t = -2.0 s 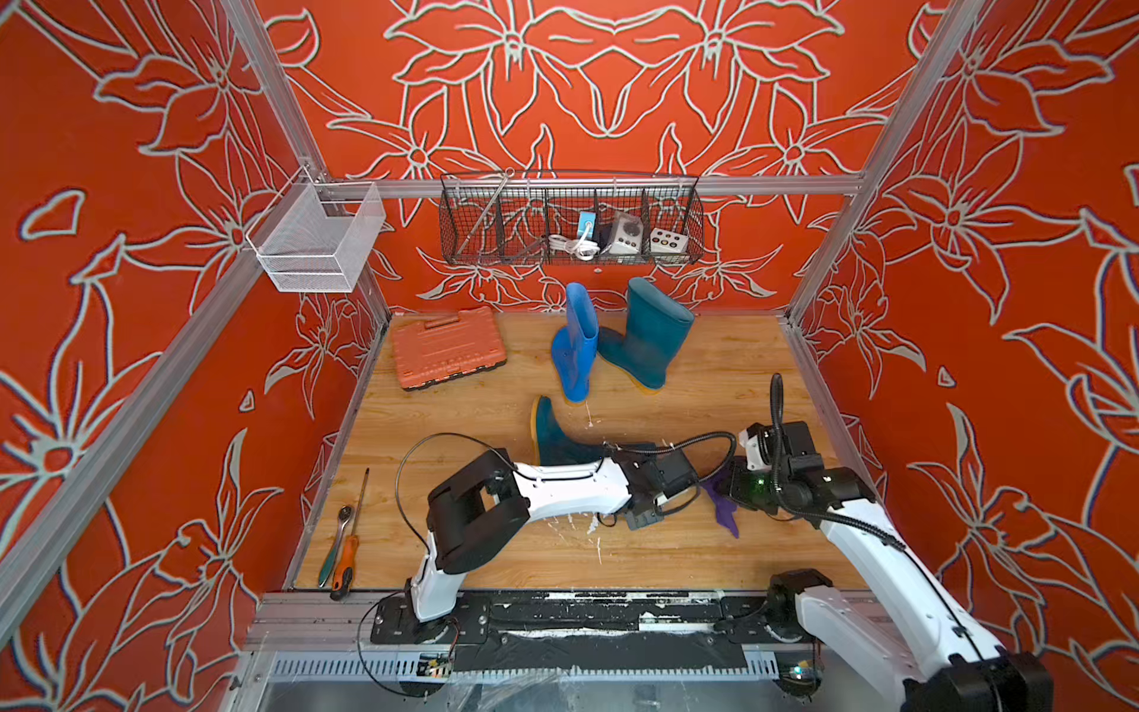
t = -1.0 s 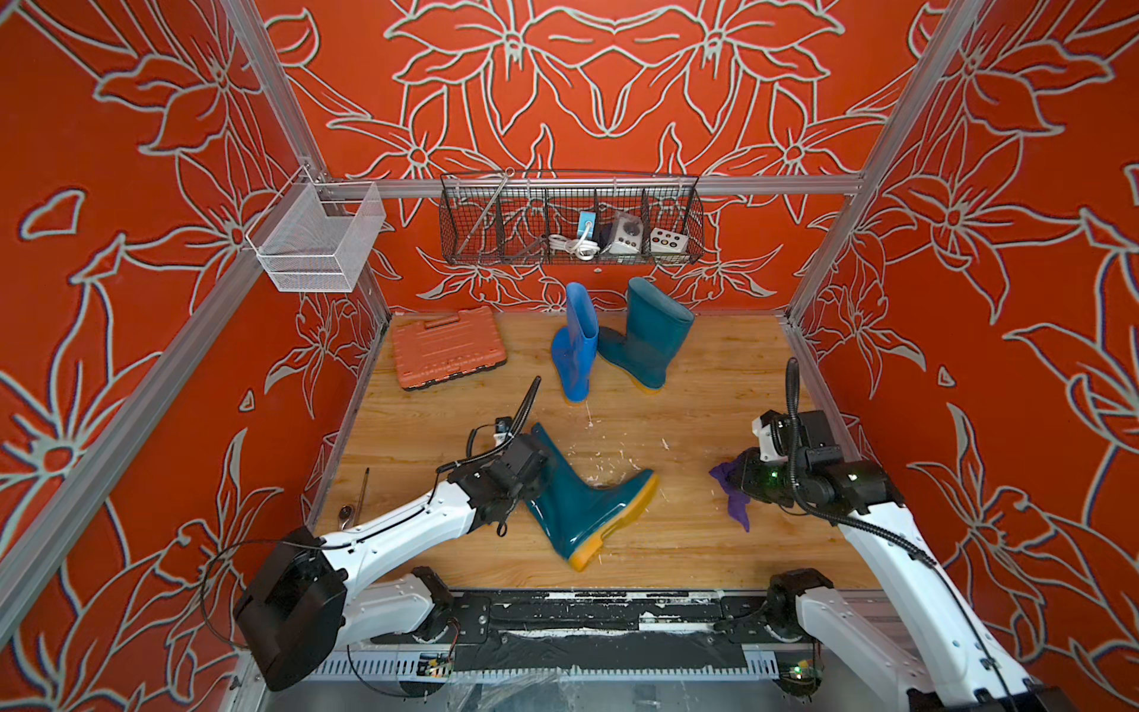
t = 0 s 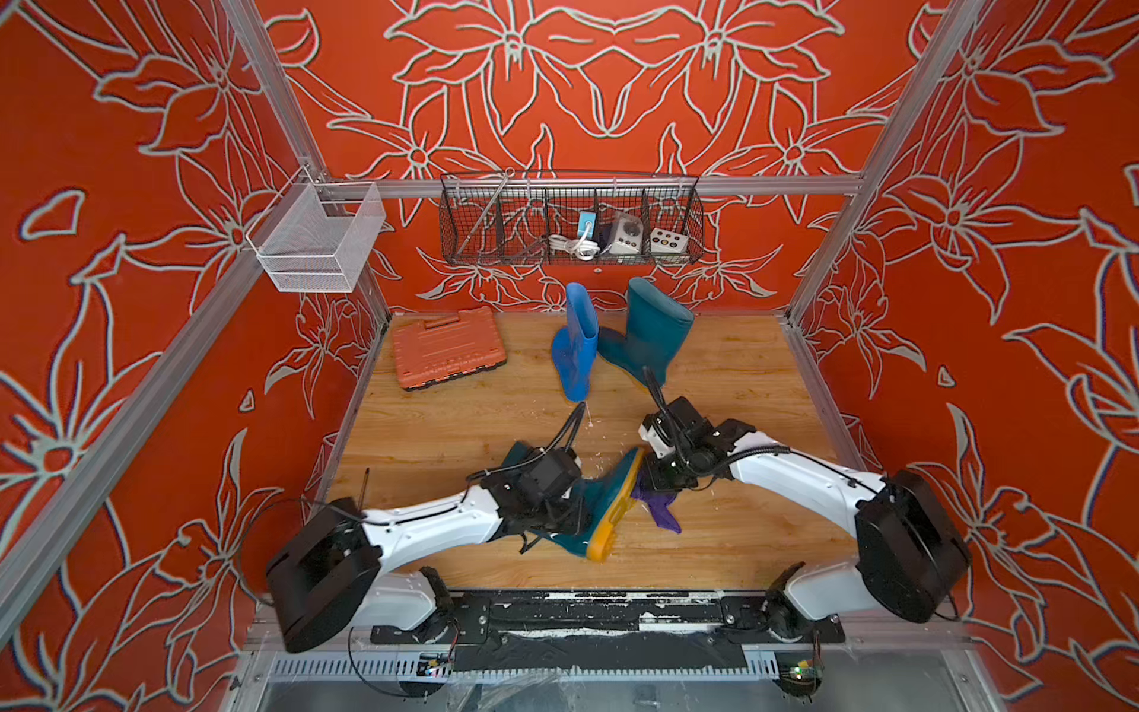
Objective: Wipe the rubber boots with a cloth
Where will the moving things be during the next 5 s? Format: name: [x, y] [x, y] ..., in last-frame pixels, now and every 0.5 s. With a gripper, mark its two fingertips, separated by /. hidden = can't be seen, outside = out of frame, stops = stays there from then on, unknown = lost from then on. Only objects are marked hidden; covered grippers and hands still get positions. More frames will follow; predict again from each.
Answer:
teal rubber boot with yellow sole: [577, 504] [593, 504] [602, 504] stops
purple cloth: [657, 502] [672, 468] [660, 460] [630, 469] [599, 479] [568, 486] [578, 484] [623, 466] [596, 483] [569, 500] [628, 484]
left gripper: [573, 523]/[580, 513] [560, 484]/[561, 469] [555, 476]/[554, 462] [555, 490]/[554, 479] [555, 504]/[555, 495] [553, 507]/[553, 500] [555, 506]/[555, 498] [553, 500]/[553, 493] [551, 503]/[551, 496] [548, 506]/[548, 498] [552, 497]/[552, 490]
right gripper: [650, 486]/[646, 479] [669, 461]/[666, 452] [657, 457]/[654, 449] [624, 468]/[619, 460] [591, 480]/[585, 472] [580, 493]/[573, 486] [573, 484]/[566, 477] [628, 468]/[621, 461] [601, 489]/[594, 481] [573, 509]/[566, 502] [626, 486]/[619, 479]

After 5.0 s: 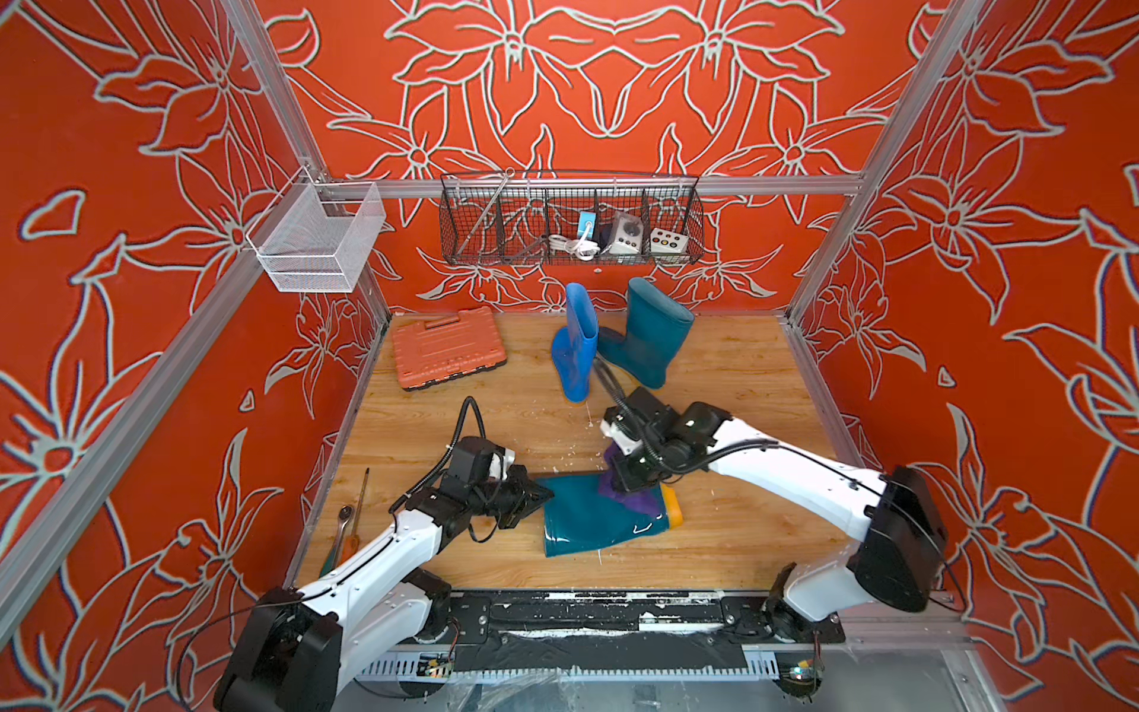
teal rubber boot with yellow sole: [610, 500] [609, 500] [612, 488] [613, 484] [613, 482] [614, 479] [615, 478] [614, 474] [612, 475] [610, 489] [609, 495]
purple cloth: [628, 484] [610, 491] [596, 493] [591, 504] [588, 519] [586, 533] [578, 544] [591, 543] [653, 536] [634, 483] [637, 443]
left gripper: [552, 497]/[552, 490] [553, 495]/[553, 488] [556, 476]/[556, 468] [557, 472]/[557, 465] [557, 472]/[557, 466] [557, 472]/[557, 466] [558, 469]/[558, 463] [560, 467]/[560, 460] [562, 469]/[562, 462] [558, 481]/[558, 474] [555, 488]/[555, 482]
right gripper: [626, 486]/[619, 479] [623, 513]/[616, 506] [602, 508]/[595, 501] [596, 517]/[589, 510] [593, 529]/[586, 522] [590, 541]/[583, 533] [587, 562]/[580, 555] [610, 553]/[604, 544] [672, 539]/[668, 531] [634, 483]/[627, 476] [633, 438]/[626, 433]

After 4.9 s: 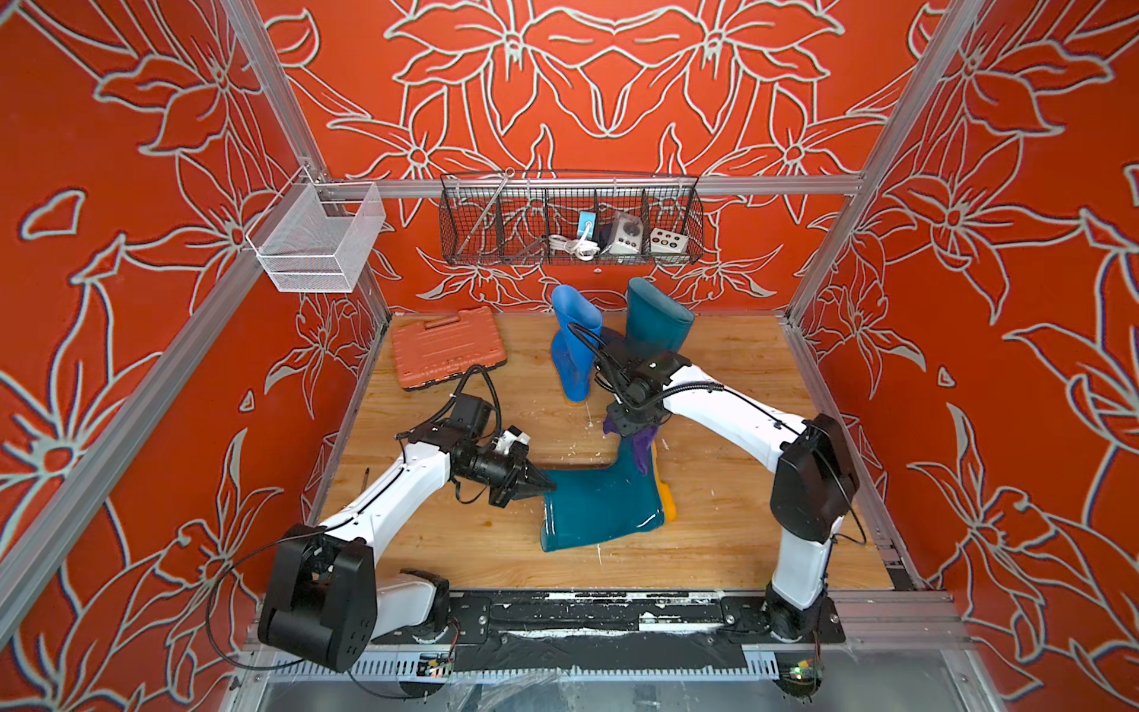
teal rubber boot with yellow sole: [609, 495] [609, 494] [608, 493] [606, 490] [599, 486] [578, 492] [528, 501] [525, 437] [536, 409] [545, 399] [546, 397]
purple cloth: [635, 434] [644, 471] [652, 473] [667, 463] [711, 468] [696, 490] stops
left gripper: [555, 488]/[555, 482] [555, 488]/[555, 482] [555, 487]/[555, 481] [555, 481]/[555, 475] [551, 472]/[551, 466] [547, 465]/[547, 457] [532, 447]/[533, 440] [523, 396]/[526, 389] [533, 365]/[536, 358] [517, 342]/[524, 330] [499, 394]/[501, 374]
right gripper: [628, 427]/[621, 422] [650, 472]/[643, 465] [667, 473]/[660, 466] [680, 461]/[672, 450] [711, 452]/[703, 425] [702, 485]/[694, 457] [625, 520]/[604, 497] [610, 477]/[590, 455] [644, 450]/[627, 424] [723, 425]/[721, 397] [738, 436]/[739, 408]

